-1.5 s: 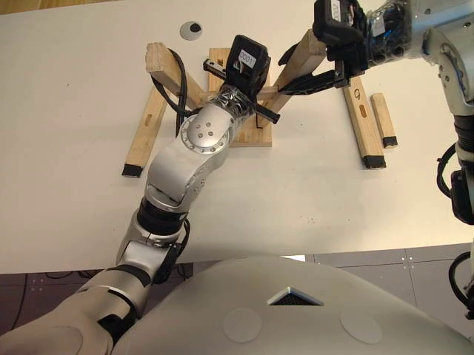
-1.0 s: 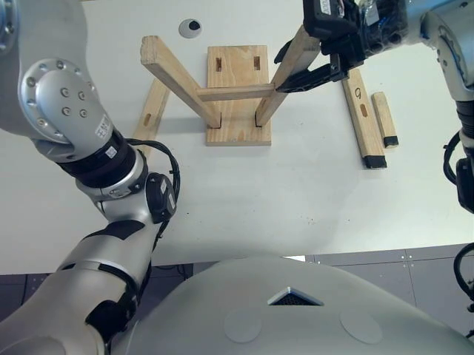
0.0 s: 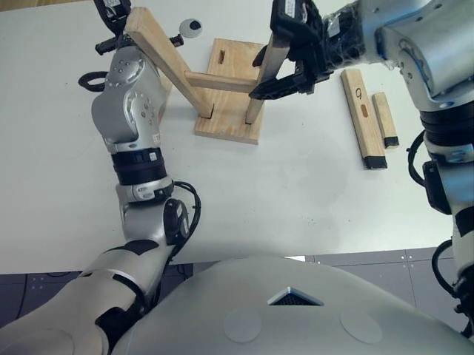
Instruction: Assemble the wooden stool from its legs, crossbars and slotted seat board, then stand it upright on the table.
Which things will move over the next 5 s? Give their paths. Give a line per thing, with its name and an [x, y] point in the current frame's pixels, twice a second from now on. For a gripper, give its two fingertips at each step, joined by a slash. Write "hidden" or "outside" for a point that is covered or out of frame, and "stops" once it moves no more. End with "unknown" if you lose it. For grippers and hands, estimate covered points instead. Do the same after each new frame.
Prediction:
slotted wooden seat board: [233, 91] [248, 103] [264, 115] [266, 119] [244, 123] [228, 116] [236, 112] [248, 109] [253, 108] stops
plain wooden leg: [168, 62] [187, 51] [205, 39] [205, 38] [202, 31] [245, 26] [269, 24] [285, 22] [292, 21] stops
wooden leg marked 1: [269, 74] [247, 89] [224, 105] [212, 109] [163, 87] [174, 38] [194, 25] [211, 23] [219, 21] stops
plain wooden crossbar: [221, 82] [219, 78] [217, 73] [213, 73] [189, 68] [211, 35] [231, 24] [249, 21] [256, 19] stops
left gripper: [136, 15]/[143, 15] [149, 43]/[154, 46] [162, 72]/[165, 77] [210, 141]/[212, 145] [219, 158]/[221, 162] [196, 119]/[198, 123] [188, 99]/[191, 102] [184, 84]/[189, 87] [177, 75]/[184, 77] [170, 58]/[176, 60] outside
right gripper: [253, 66]/[249, 95] outside outside [304, 75]/[304, 80] [294, 92]/[294, 96] [267, 118]/[266, 122] [312, 105]/[312, 109] [377, 82]/[377, 87] [399, 100]/[389, 107] [399, 122]/[384, 129] outside

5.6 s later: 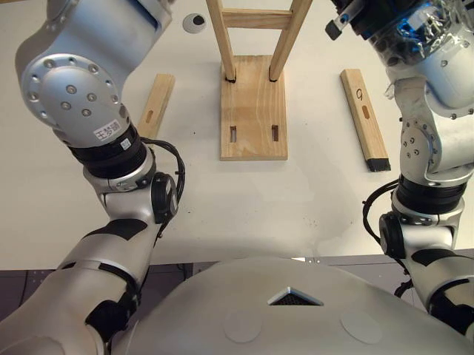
wooden leg with taped tip: [148, 125] [148, 125] [148, 125] [149, 124] [149, 124] [149, 124] [148, 124] [148, 122] [143, 123] [139, 124] [157, 108]
wooden crossbar with taped tip: hidden hidden [130, 2] [116, 63] [116, 81] [121, 88] [125, 96] [126, 92] [121, 94] [117, 99] [110, 93]
left gripper: outside outside outside [86, 47]/[96, 44] [92, 55]/[102, 52] [101, 64]/[110, 62] [109, 74]/[118, 72] [129, 94]/[138, 94] [130, 113]/[144, 119] [118, 137]/[137, 146] [135, 137]/[153, 146]
right gripper: outside outside [307, 0]/[267, 30] [305, 15]/[273, 52] [301, 25]/[273, 63] [297, 34]/[271, 71] [293, 42]/[269, 79] [294, 48]/[270, 84] [295, 54]/[271, 88] [298, 57]/[273, 90] [305, 53]/[279, 85]

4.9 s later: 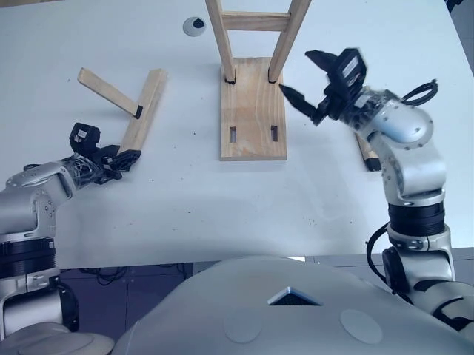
wooden leg with taped tip: [142, 119] [215, 63] [269, 47] [288, 46] [307, 53] [321, 61] [328, 74] [333, 83] [334, 83] [329, 80] [317, 80]
wooden crossbar with taped tip: [110, 93] hidden [265, 2] [262, 2] [258, 21] [263, 54] [268, 71] [271, 83] [272, 84] [266, 95] [257, 102]
left gripper: [123, 146]/[141, 152] [185, 100]/[201, 121] [229, 89]/[245, 116] [244, 77]/[256, 102] [215, 66]/[231, 81] [210, 67]/[226, 83] [212, 69]/[229, 84] [214, 75]/[232, 89] [213, 91]/[231, 106] [219, 101]/[236, 113] [148, 81]/[173, 83]
right gripper: [305, 53]/[279, 85] outside outside outside [326, 0]/[326, 2] [308, 14]/[301, 35] [310, 39]/[305, 65] [312, 58]/[309, 87] [313, 59]/[311, 87] [302, 64]/[303, 92] [286, 69]/[290, 97]

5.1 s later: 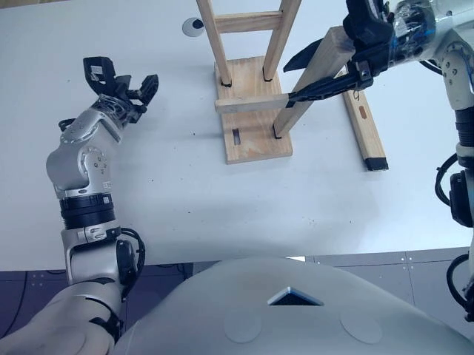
wooden leg with taped tip: [315, 80] [311, 87] [313, 83] [317, 78] [321, 72] [321, 82] stops
wooden leg marked 9: [365, 120] [365, 120] [365, 120] [365, 120] [365, 120] [365, 120] [365, 120] hidden [342, 4] [313, 10] [269, 24]
wooden crossbar with taped tip: [255, 104] [254, 107] [256, 104] [259, 98] [262, 92] [262, 101] stops
left gripper: [130, 75]/[156, 75] [125, 73]/[151, 71] [124, 73]/[149, 70] [123, 73]/[148, 70] [123, 73]/[147, 70] [111, 79]/[136, 74] [109, 58]/[137, 55] outside outside outside outside
right gripper: [283, 70]/[287, 98] [282, 76]/[286, 104] [299, 69]/[297, 97] [321, 58]/[312, 87] [343, 47]/[327, 76] [391, 91]/[361, 109] [381, 126]/[356, 137] outside outside [315, 4]/[295, 35] [318, 7]/[301, 44]

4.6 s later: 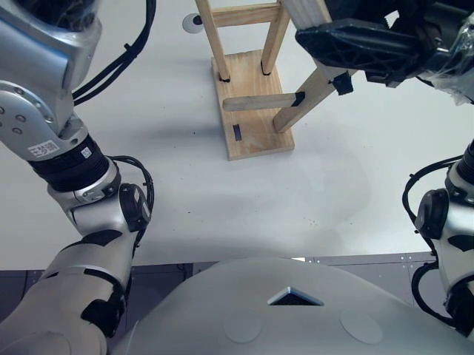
plain wooden leg: [281, 16] [281, 16] [281, 16] [281, 16] [281, 16] [287, 14] [298, 12] stops
wooden leg marked 1: [208, 21] [208, 21] [208, 21] [208, 21] [208, 21] [213, 19] [226, 10] stops
plain wooden crossbar: [245, 16] [245, 16] [245, 16] [245, 16] [245, 16] [250, 13] [262, 7] stops
wooden leg marked 9: [305, 11] [260, 28] [215, 45] [170, 61] [185, 71] [191, 73] [187, 67] [190, 69] [191, 66] [192, 64] [200, 67]
wooden crossbar with taped tip: [262, 101] [262, 101] [262, 101] [262, 101] [262, 101] [262, 100] [258, 89] stops
left gripper: outside outside outside [127, 0]/[141, 0] [168, 7]/[178, 15] [186, 16]/[198, 37] [179, 14]/[192, 35] [193, 24]/[201, 53] [198, 29]/[202, 58] [201, 33]/[204, 61] [212, 38]/[214, 67]
right gripper: [315, 4]/[295, 35] [319, 8]/[303, 46] [323, 13]/[310, 56] [327, 18]/[318, 67] [312, 44]/[306, 89] [303, 67]/[298, 109] [301, 67]/[293, 105] [299, 77]/[293, 102] stops

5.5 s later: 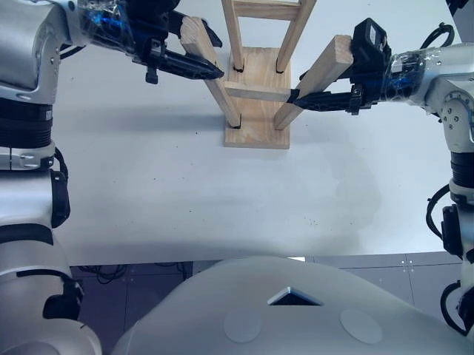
slotted wooden seat board: [258, 98] [260, 96] [259, 93] [258, 99] [258, 99] [246, 99] [234, 99] [230, 103] [229, 127] stops
plain wooden leg: [303, 14] [309, 15] [328, 17] [338, 27] [338, 28] [322, 35] [306, 45] [295, 58] [289, 117] stops
wooden leg marked 1: [230, 12] [238, 9] [258, 3] [267, 5] [268, 6] [261, 8] [258, 10] [258, 15] [284, 39] stops
plain wooden crossbar: [267, 10] [274, 9] [292, 9] [298, 20] [298, 21] [286, 25] [275, 32] [270, 41] [278, 81] stops
wooden leg with taped tip: [314, 81] [309, 81] [278, 83] [253, 96] [256, 95] [225, 93] [189, 91] [170, 92] [149, 113] stops
wooden leg marked 9: [210, 70] [210, 66] [194, 41] [185, 35] [186, 35] [172, 31] [160, 27] [157, 27] [167, 38] stops
wooden crossbar with taped tip: [258, 92] [254, 89] [234, 77] [220, 81] [222, 81] [200, 75] [178, 68] [171, 67] [171, 83] stops
left gripper: [221, 46]/[224, 74] [220, 40]/[226, 66] [210, 0]/[229, 17] outside [176, 116]/[199, 127] [178, 115]/[198, 132] [153, 113]/[174, 126] [152, 92]/[173, 106] [154, 105]/[172, 124] [150, 123]/[179, 154] [173, 130]/[196, 152]
right gripper: [299, 78]/[293, 103] [294, 78]/[287, 104] [259, 78]/[251, 115] [246, 79]/[238, 116] [315, 66]/[296, 87] [316, 82]/[300, 103] [305, 84]/[292, 110] [295, 73]/[284, 94] [298, 115]/[287, 138] [297, 126]/[280, 160] [278, 131]/[263, 150]

